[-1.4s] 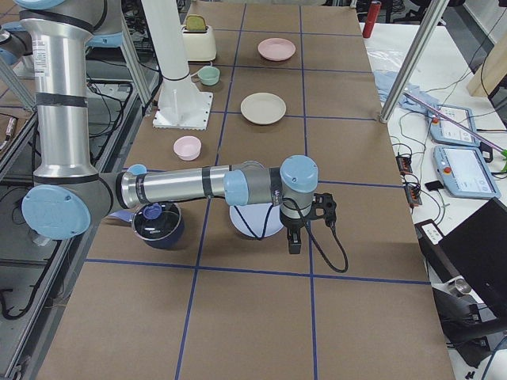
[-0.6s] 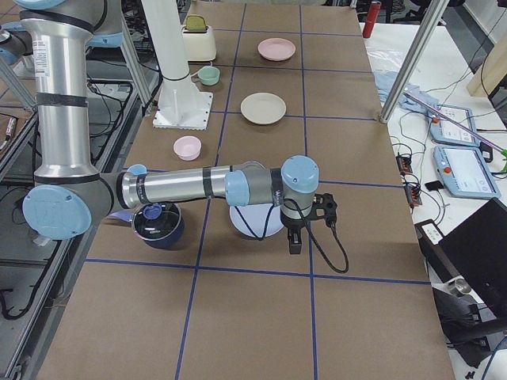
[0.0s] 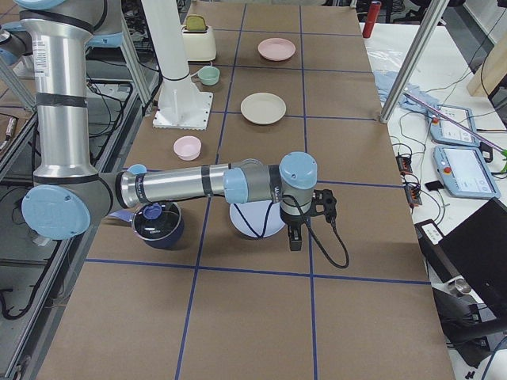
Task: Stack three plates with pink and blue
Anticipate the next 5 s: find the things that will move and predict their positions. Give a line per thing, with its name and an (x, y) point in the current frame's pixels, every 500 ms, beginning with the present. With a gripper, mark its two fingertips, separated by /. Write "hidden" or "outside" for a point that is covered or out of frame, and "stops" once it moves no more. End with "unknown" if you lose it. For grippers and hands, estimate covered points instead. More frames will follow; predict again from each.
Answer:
pink plate: (276, 49) (276, 49) (276, 49) (276, 49) (276, 49) (276, 49) (276, 49) (277, 50) (279, 54) (281, 62) (269, 83)
robot's left gripper: outside outside outside (290, 9)/(286, 15) (285, 23)/(282, 28) (282, 33)/(279, 38) (281, 40)/(277, 44) (279, 44)/(279, 44) (280, 44)/(280, 44) (282, 52)/(282, 52) (267, 77)/(267, 77)
robot's right gripper: (290, 220)/(294, 247) (293, 214)/(299, 240) (294, 213)/(300, 239) (290, 215)/(295, 242) (287, 222)/(293, 249) (286, 223)/(292, 249) (284, 222)/(289, 248) (283, 222)/(289, 248) (286, 212)/(292, 237) (290, 201)/(294, 225) (290, 199)/(295, 223)

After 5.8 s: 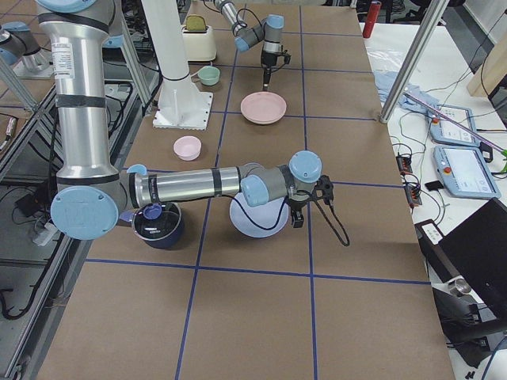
light blue plate: (259, 212) (259, 212) (259, 212) (260, 209) (260, 207) (266, 185) (275, 150) (274, 126) (265, 108) (261, 99) (262, 102)
robot's left gripper: (265, 92)/(265, 93) (270, 83)/(270, 87) (272, 81)/(272, 85) (272, 81)/(273, 84) (272, 80)/(273, 84) (272, 80)/(273, 83) (273, 80)/(273, 83) (280, 73)/(281, 76) (290, 57)/(291, 59) stops
robot's right gripper: (289, 198)/(294, 222) (281, 201)/(284, 223) (267, 222)/(270, 244) (264, 231)/(266, 247) (266, 232)/(266, 236) (268, 216)/(268, 218) (275, 177)/(274, 178) (271, 129)/(271, 130) (258, 112)/(258, 113) (255, 115)/(255, 116) (260, 115)/(259, 117)

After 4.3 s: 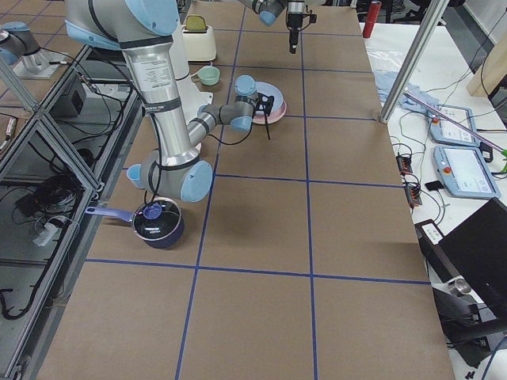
robot's left gripper: (291, 55)/(293, 56) (291, 55)/(293, 56) (291, 55)/(293, 56) (292, 53)/(293, 55) (297, 36)/(294, 39) (301, 14)/(296, 19) (303, 2)/(298, 8) outside outside stops
robot's right gripper: (255, 113)/(255, 114) (258, 115)/(258, 116) (262, 116)/(260, 121) (272, 126)/(266, 143) (287, 171)/(285, 191) (305, 215)/(309, 238) (302, 232)/(307, 258) (297, 233)/(302, 260) (297, 229)/(303, 256) (295, 222)/(301, 249) (284, 217)/(289, 244)

